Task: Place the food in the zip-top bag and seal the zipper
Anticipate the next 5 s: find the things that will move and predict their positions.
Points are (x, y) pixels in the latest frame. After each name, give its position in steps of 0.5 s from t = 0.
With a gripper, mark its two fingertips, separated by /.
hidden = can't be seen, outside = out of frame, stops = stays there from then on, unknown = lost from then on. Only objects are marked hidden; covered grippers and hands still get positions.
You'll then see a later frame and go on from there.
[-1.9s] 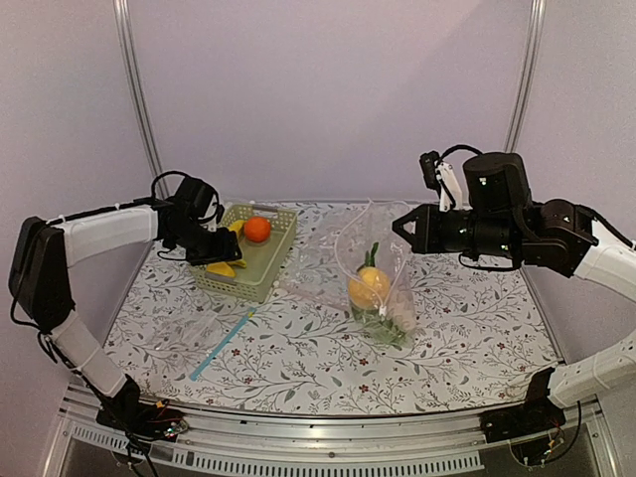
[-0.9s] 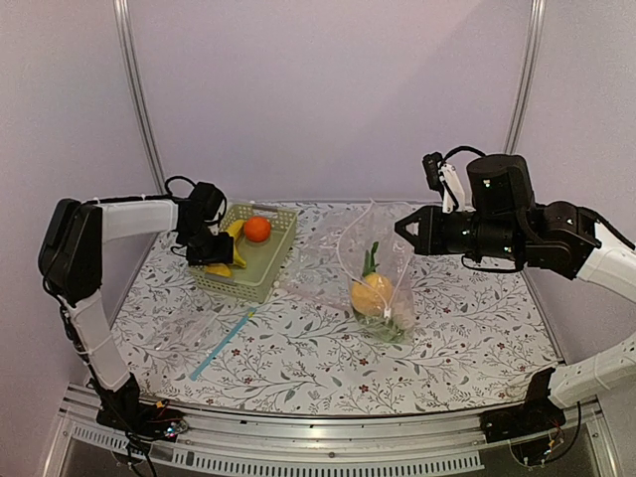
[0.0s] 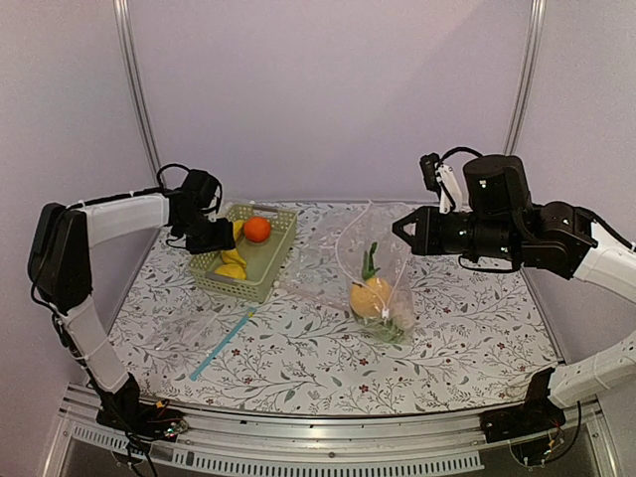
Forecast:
yellow lemon: (230, 273) (232, 273) (236, 274) (234, 275) (234, 275) (235, 280) (239, 281) stops
red-orange round fruit: (257, 229) (257, 229) (254, 230) (254, 230) (253, 230) (249, 233) stops
robot's left gripper: (211, 249)/(233, 247) (214, 267)/(237, 264) (231, 264)/(253, 260) (229, 247)/(256, 240) (213, 268)/(240, 259) (224, 281)/(249, 271) (234, 278)/(252, 273) (231, 253)/(251, 245) (226, 277)/(253, 270) (232, 289)/(260, 282) (235, 288)/(258, 282)

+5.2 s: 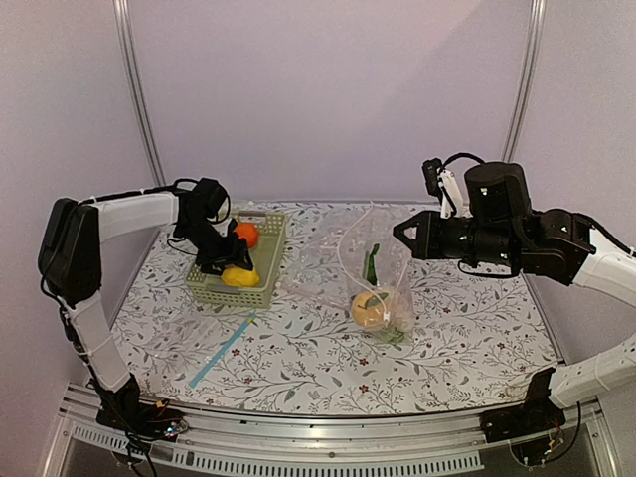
clear zip-top bag with pink zipper: (376, 276) (374, 276) (371, 275) (368, 276) (367, 279) (365, 279) (365, 277) stops
yellow lemon: (240, 275) (254, 243) (298, 227) (339, 237) (353, 256) (364, 270) (380, 279) stops
robot's left gripper: (228, 274)/(251, 269) (231, 239)/(254, 233) (288, 220)/(309, 217) (325, 228)/(351, 233) (333, 232)/(364, 241) (335, 237)/(375, 249) (330, 224)/(367, 232) (242, 194)/(279, 189) (209, 235)/(233, 232) (209, 247)/(229, 246) (212, 253)/(229, 251)
robot's right gripper: (395, 231)/(395, 231) (394, 230)/(394, 230) (381, 229)/(381, 229) (373, 229)/(373, 229) stops

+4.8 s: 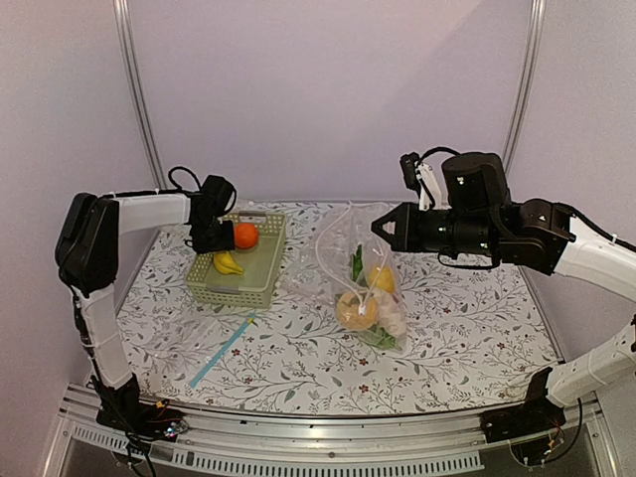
clear zip-top bag with pink zipper: (362, 273) (362, 274) (362, 274) (362, 274) (362, 274) (361, 278) (358, 283) (353, 283) (345, 271) stops
yellow banana bunch: (225, 253) (224, 252) (222, 248) (224, 210) (271, 236) (304, 265) (318, 267) (322, 255) (321, 249) (316, 255) (322, 262)
robot's left gripper: (209, 249)/(227, 247) (213, 255)/(228, 253) (211, 250)/(223, 248) (203, 215)/(215, 211) (254, 247)/(263, 245) (292, 280)/(301, 277) (298, 277)/(308, 271) (306, 267)/(316, 259) (306, 257)/(316, 250) (299, 257)/(314, 252) (301, 234)/(327, 230)
robot's right gripper: (373, 227)/(373, 227) (372, 228)/(372, 228) (372, 228)/(372, 228) (371, 228)/(371, 228) (373, 227)/(373, 227) (369, 228)/(369, 228) (354, 242)/(354, 242) (340, 252)/(340, 252) (332, 249)/(332, 249) (329, 244)/(329, 244) (334, 240)/(334, 240)

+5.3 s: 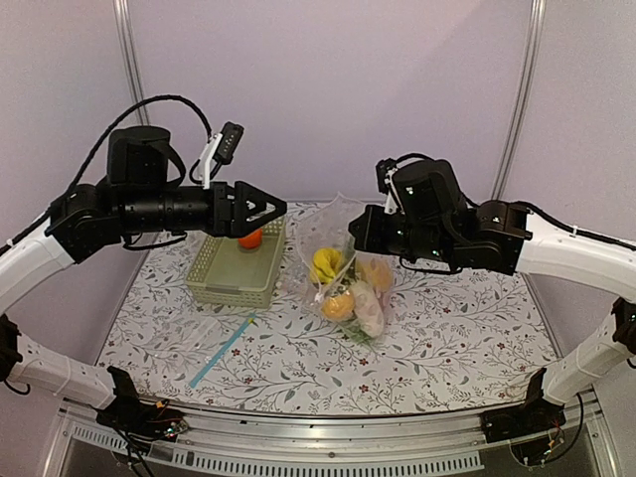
clear zip-top bag with pink zipper: (346, 269) (364, 259) (370, 254) (374, 259) (374, 278) (372, 294) (373, 295) (372, 296) (371, 297) (366, 297) (357, 299)
yellow lemon: (377, 275) (397, 274) (402, 273) (395, 287) (390, 297) hidden hidden hidden hidden hidden hidden
yellow banana bunch: (329, 265) (348, 251) (356, 245) (368, 257) (379, 278) (378, 295) (377, 298) (375, 297) (374, 296) (369, 295) (359, 303)
robot's left gripper: (266, 206)/(287, 209) (307, 276)/(333, 291) (319, 269)/(336, 277) (338, 268)/(339, 268) (358, 247)/(359, 249) (356, 265)/(357, 267) (352, 275)/(353, 277) (352, 279)/(353, 281) (350, 278)/(351, 280) (338, 269)/(339, 271) (330, 272)/(331, 274)
robot's right gripper: (352, 226)/(352, 226) (375, 208)/(375, 208) (380, 203)/(380, 203) (387, 204)/(387, 204) (395, 197)/(420, 207) (428, 206)/(460, 211) (416, 224)/(442, 219) (409, 231)/(425, 227) (413, 224)/(422, 222) (423, 214)/(423, 214) (431, 200)/(446, 198)

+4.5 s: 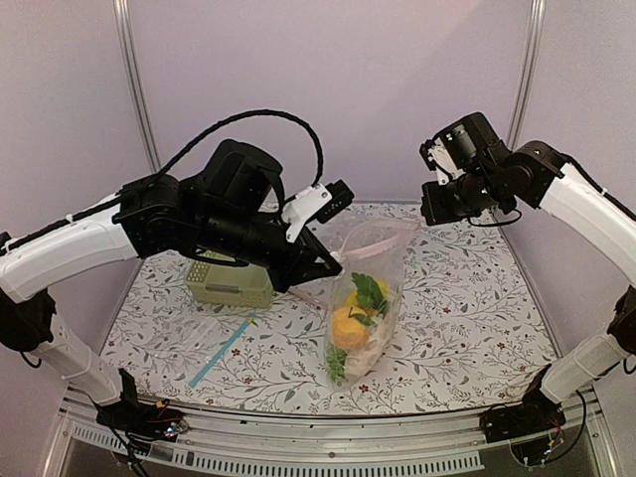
clear zip-top bag with pink zipper: (366, 297) (357, 299) (356, 302) (355, 305) (355, 307) (365, 307) (370, 309) stops
yellow banana bunch: (369, 295) (359, 303) (358, 304) (358, 307) (357, 310) (373, 319) (380, 326) stops
robot's left gripper: (337, 268)/(339, 270) (330, 272)/(331, 274) (330, 273)/(331, 275) (330, 276)/(331, 278) (330, 276)/(331, 278) (316, 262)/(333, 286) (320, 245)/(331, 257) (335, 255)/(339, 260) (330, 250)/(335, 256) (340, 259)/(341, 260) (333, 259)/(333, 259)
robot's right gripper: (425, 211)/(425, 211) (428, 204)/(445, 201) (400, 247)/(412, 226) (361, 264)/(365, 247) (355, 275)/(356, 269) (358, 260)/(358, 260) (357, 256)/(357, 256) (357, 259)/(357, 259) (356, 259)/(356, 259) (355, 260)/(355, 260) (358, 255)/(362, 243)

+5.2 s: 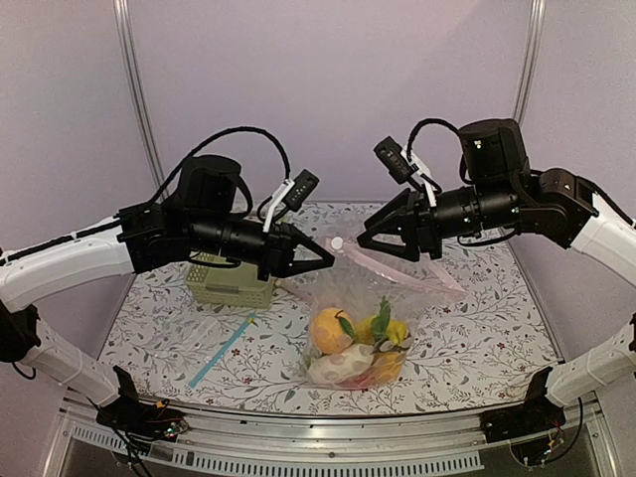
clear zip-top bag with pink zipper: (372, 311) (373, 312) (370, 312) (369, 311) (368, 310) (370, 311) (370, 312) (368, 311) (366, 308) (362, 304) (359, 299)
robot's left gripper: (332, 260)/(332, 260) (331, 260)/(331, 260) (330, 259)/(330, 259) (329, 256)/(329, 256) (322, 249)/(327, 257) (327, 249)/(330, 255) (332, 251)/(332, 251) (331, 248)/(331, 248) (324, 243)/(324, 243) (314, 236)/(314, 236) (304, 232)/(304, 232)
robot's right gripper: (359, 242)/(365, 228) (331, 241)/(338, 226) (333, 249)/(336, 241) (333, 246)/(333, 244) (336, 246)/(336, 244) (336, 246)/(337, 245) (336, 247)/(337, 246) (337, 246)/(337, 245) (340, 247)/(341, 245) (342, 247)/(343, 246) (350, 250)/(351, 248)

